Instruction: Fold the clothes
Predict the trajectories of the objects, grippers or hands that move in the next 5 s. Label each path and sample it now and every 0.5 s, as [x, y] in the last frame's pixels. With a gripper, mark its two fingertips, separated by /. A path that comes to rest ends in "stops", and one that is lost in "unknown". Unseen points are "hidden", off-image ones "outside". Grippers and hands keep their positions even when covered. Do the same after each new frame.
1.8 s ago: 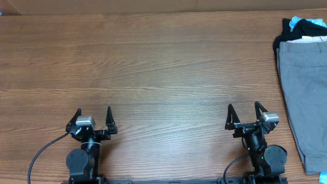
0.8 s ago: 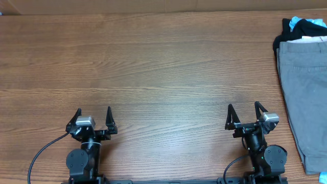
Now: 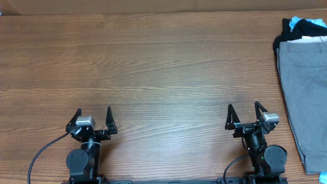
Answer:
gray shorts: [310, 100] [310, 100] [310, 100] [310, 100] [310, 100] [310, 100] [310, 100] [310, 100] [310, 100] [310, 100] [299, 79]
robot's right gripper: [231, 105]/[256, 103] [212, 119]/[234, 101] [206, 138]/[224, 111] [235, 95]/[266, 83] [258, 34]/[291, 35] [265, 45]/[291, 40] [272, 62]/[295, 55] [275, 62]/[291, 58] [281, 62]/[286, 61] [291, 58]/[291, 58] [278, 31]/[278, 31]

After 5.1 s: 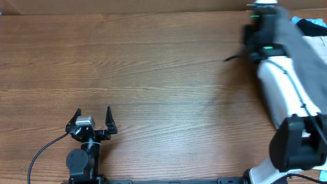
gray shorts: [296, 74] [176, 62] [165, 78] [165, 78] [165, 78] [165, 78] [165, 78] [165, 78] [165, 78] [164, 79] [160, 78]
robot's left gripper: [81, 109]/[108, 107] [81, 109]/[108, 107] [81, 109]/[108, 107] [81, 109]/[108, 107] [93, 102]/[121, 109] [104, 97]/[128, 101] [113, 108]/[132, 105] [96, 114]/[117, 106] [99, 116]/[119, 108] [106, 113]/[111, 111] [103, 107]/[103, 107]
robot's right gripper: [250, 26]/[250, 26] [146, 59]/[147, 59] [150, 59]/[172, 52] [228, 52]/[253, 60] [257, 55]/[278, 70] [243, 61]/[262, 75] [222, 80]/[240, 91] [221, 82]/[239, 93] [216, 81]/[234, 90] stops

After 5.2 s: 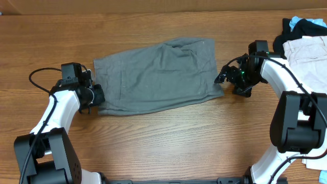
gray shorts: [158, 77] [158, 77] [159, 77] [158, 77] [158, 77] [158, 77] [160, 77] [144, 82] [151, 81] [159, 80] [164, 80]
robot's left gripper: [99, 98]/[99, 98] [97, 96]/[97, 96] [111, 79]/[111, 79] [97, 91]/[103, 89] [82, 90]/[105, 83] [95, 99]/[114, 91] [113, 99]/[113, 99] [91, 101]/[91, 101] [89, 86]/[89, 85] [142, 76]/[143, 76] [166, 81]/[166, 81]
robot's right gripper: [216, 83]/[234, 92] [216, 82]/[234, 91] [215, 80]/[233, 88] [215, 80]/[233, 89] [215, 81]/[233, 90] [215, 82]/[233, 91] [215, 83]/[234, 92] [215, 84]/[234, 93] [215, 83]/[233, 93] [209, 83]/[228, 92] [206, 85]/[225, 93]

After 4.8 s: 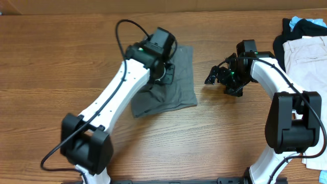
gray shorts: [163, 80] [164, 80] [164, 81] [164, 80] [164, 80] [164, 80] [164, 80] [164, 80] [164, 80] [164, 80] [173, 80]
robot's left gripper: [163, 78]/[164, 78] [170, 82]/[173, 82] [158, 66]/[183, 69] [131, 84]/[146, 82] [132, 97]/[143, 95] [131, 97]/[144, 95] stops
robot's right gripper: [206, 84]/[225, 92] [206, 85]/[225, 93] [209, 87]/[228, 96] [202, 75]/[219, 82] [179, 84]/[197, 83] [173, 87]/[189, 85] [175, 91]/[191, 90] [182, 80]/[200, 80] [175, 92]/[194, 90] [183, 90]/[184, 90] [200, 89]/[201, 89]

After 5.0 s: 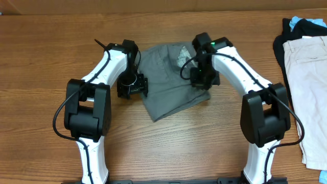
gray shorts: [173, 80] [173, 80] [173, 80] [173, 80] [173, 80] [173, 79] [174, 78] [174, 78] [174, 78] [172, 77] [168, 74]
robot's left gripper: [130, 98]/[146, 95] [130, 98]/[146, 95] [130, 98]/[146, 95] [130, 98]/[146, 95] [130, 98]/[146, 95] [130, 98]/[146, 95] [132, 94]/[148, 91] [136, 88]/[156, 82] [140, 83]/[159, 76] [138, 83]/[157, 77] [146, 74]/[146, 74]
robot's right gripper: [200, 89]/[201, 89] [190, 65]/[213, 65] [176, 64]/[193, 61] [170, 64]/[183, 61] [176, 63]/[180, 62] [184, 52]/[197, 50] [196, 44]/[219, 44] [241, 20]/[266, 26] [253, 22]/[278, 30] stops

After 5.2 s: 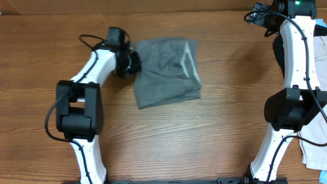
gray shorts: [167, 73] [96, 58] [53, 65] [55, 64] [53, 53] [51, 39] [51, 36] stops
robot's left gripper: [139, 68]/[139, 68] [70, 70]/[70, 70] [49, 102]/[53, 80] [62, 97]/[68, 81] [58, 73]/[65, 59] [68, 58]/[75, 45] [67, 66]/[78, 48] [63, 76]/[77, 57] [60, 81]/[80, 61] [92, 79]/[117, 67] [93, 79]/[118, 67]
robot's right gripper: [253, 22]/[278, 30] [253, 22]/[278, 30] [253, 22]/[278, 30] [253, 22]/[278, 30] [253, 22]/[278, 30] [253, 22]/[278, 30] [253, 22]/[278, 30] [253, 22]/[278, 30] [253, 22]/[278, 30] [240, 33]/[263, 42] [260, 42]/[291, 52]

